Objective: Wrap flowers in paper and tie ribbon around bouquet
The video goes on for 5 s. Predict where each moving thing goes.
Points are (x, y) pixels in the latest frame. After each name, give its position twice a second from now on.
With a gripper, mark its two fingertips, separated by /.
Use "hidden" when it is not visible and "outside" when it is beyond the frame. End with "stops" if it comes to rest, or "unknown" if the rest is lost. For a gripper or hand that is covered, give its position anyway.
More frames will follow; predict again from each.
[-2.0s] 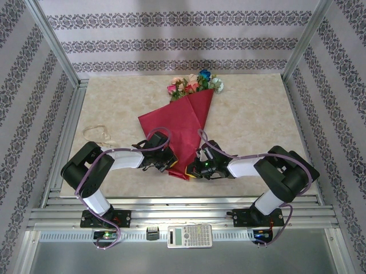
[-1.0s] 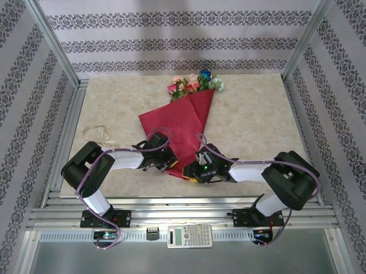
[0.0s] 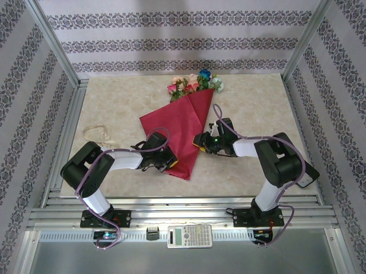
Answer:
flower bouquet in red paper: (181, 122) (181, 122) (179, 121) (177, 120) (175, 120) stops
cream ribbon: (100, 140) (100, 140) (100, 140) (100, 140) (100, 140) (100, 140) (100, 140) (100, 141) (101, 147) (101, 153) (102, 154)
robot's left gripper: (175, 162)/(175, 162) (175, 162)/(176, 162) (175, 162)/(175, 162) (174, 161)/(174, 161) (174, 161)/(175, 161) (175, 161)/(175, 160) (175, 160)/(176, 160) (176, 160)/(176, 160) (176, 153)/(182, 148) (123, 132)/(129, 124) (114, 155)/(122, 150)
robot's right gripper: (193, 142)/(197, 146) (194, 132)/(197, 135) (197, 122)/(200, 126) (198, 110)/(201, 114) (199, 101)/(202, 106) (201, 94)/(202, 97) (201, 92)/(201, 92) (201, 86)/(203, 90) (204, 119)/(208, 125) (181, 147)/(181, 147) (173, 151)/(174, 152)

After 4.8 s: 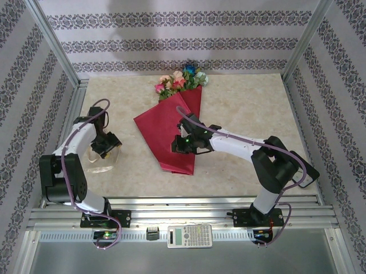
cream ribbon: (101, 154) (103, 155) (114, 150) (157, 132) (171, 137) (163, 140) (163, 143) (161, 144) (157, 144) (156, 143) (170, 143)
robot's left gripper: (109, 154)/(117, 147) (119, 158)/(124, 155) (141, 133)/(141, 133) (208, 109)/(208, 109) (235, 122)/(241, 113) (184, 117)/(188, 106) (193, 119)/(197, 111) (131, 140)/(134, 132) (122, 160)/(123, 155) (123, 159)/(124, 152) (128, 161)/(129, 152)
robot's right gripper: (173, 150)/(174, 150) (174, 151)/(175, 151) (179, 149)/(180, 149) (218, 137)/(218, 137) (228, 151)/(234, 154) (190, 139)/(196, 145) (199, 128)/(206, 138) (178, 139)/(186, 148) (171, 138)/(175, 145) (174, 137)/(174, 137) (204, 127)/(204, 127)

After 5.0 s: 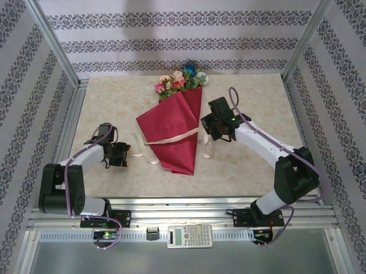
flower bouquet in red paper: (174, 120) (174, 120) (174, 120) (174, 120) (174, 120) (174, 120) (174, 120) (174, 120) (174, 120) (172, 118) (175, 111)
cream ribbon: (170, 143) (180, 146) (187, 147) (189, 147) (189, 147) (189, 147) (189, 151) (190, 157) (192, 162) stops
robot's left gripper: (128, 161)/(130, 152) (131, 160)/(131, 160) (113, 149)/(115, 140) (123, 145)/(127, 131) (140, 159)/(143, 145) (150, 154)/(150, 147) (151, 150)/(151, 150) (145, 174)/(145, 174) stops
robot's right gripper: (205, 127)/(205, 127) (225, 120)/(225, 120) (241, 129)/(241, 130) (244, 140)/(249, 146) (212, 142)/(217, 149) (203, 148)/(206, 155) (205, 156)/(206, 156) (201, 151)/(209, 158) (187, 147)/(194, 152) (182, 147)/(184, 149) (184, 136)/(184, 136)

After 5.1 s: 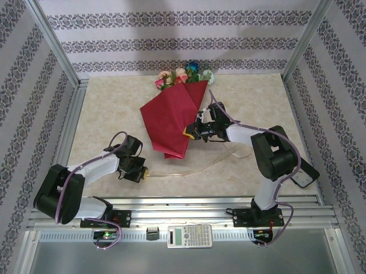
flower bouquet in red paper: (176, 109) (177, 118) (178, 121) stops
cream ribbon: (192, 163) (192, 158) (191, 155) (190, 151) (190, 147) (191, 133) (185, 133) (183, 133) (181, 131) (178, 122) (194, 116)
robot's left gripper: (146, 175)/(146, 175) (147, 165)/(147, 165) (149, 151)/(149, 151) (144, 143)/(144, 143) (145, 137)/(145, 137) (145, 126)/(145, 125) (119, 127)/(124, 115) (116, 135)/(121, 126) (118, 128)/(118, 128) (86, 92)/(86, 92) (186, 89)/(186, 89)
robot's right gripper: (184, 133)/(184, 133) (189, 142)/(189, 142) (207, 146)/(214, 152) (216, 157)/(221, 162) (219, 147)/(219, 147) (221, 120)/(221, 121) (227, 118)/(232, 124) (237, 120)/(242, 125) (232, 126)/(237, 131) stops

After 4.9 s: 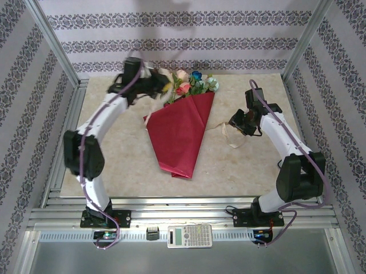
cream ribbon: (193, 114) (198, 122) (200, 124) (200, 124) (200, 124) (201, 124) (201, 124) (201, 124) (197, 124) (193, 122) (192, 122)
robot's left gripper: (169, 82)/(169, 82) (199, 112)/(206, 105) (196, 97)/(204, 88) (169, 125)/(174, 116) (167, 120)/(170, 110) (166, 119)/(169, 110) (167, 117)/(170, 108) (166, 116)/(169, 108) (163, 120)/(166, 111) (160, 125)/(163, 115) (154, 127)/(155, 118)
robot's right gripper: (232, 125)/(238, 129) (238, 131)/(244, 137) (242, 124)/(246, 130) (243, 123)/(244, 131) (243, 129)/(243, 129) (249, 122)/(249, 122) (219, 123)/(226, 125) (222, 127)/(228, 128) (219, 134)/(219, 134) (204, 121)/(204, 122) (186, 108)/(186, 108)

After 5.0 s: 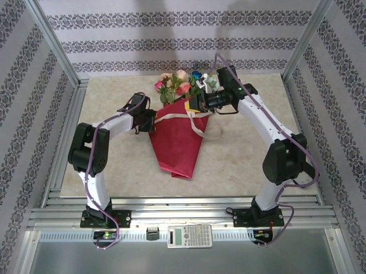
robot's left gripper: (154, 127)/(155, 117) (156, 123)/(156, 120) (160, 117)/(160, 117) (163, 125)/(163, 125) (166, 124)/(166, 123) (168, 118)/(169, 118) (162, 124)/(168, 117) (158, 133)/(163, 132) (155, 131)/(163, 130) (159, 132)/(163, 132) (161, 135)/(161, 135)
robot's right gripper: (186, 108)/(186, 108) (177, 105)/(177, 105) (171, 102)/(172, 102) (166, 104)/(166, 105) (176, 113)/(176, 113) (175, 116)/(175, 116) (174, 119)/(174, 119) stops

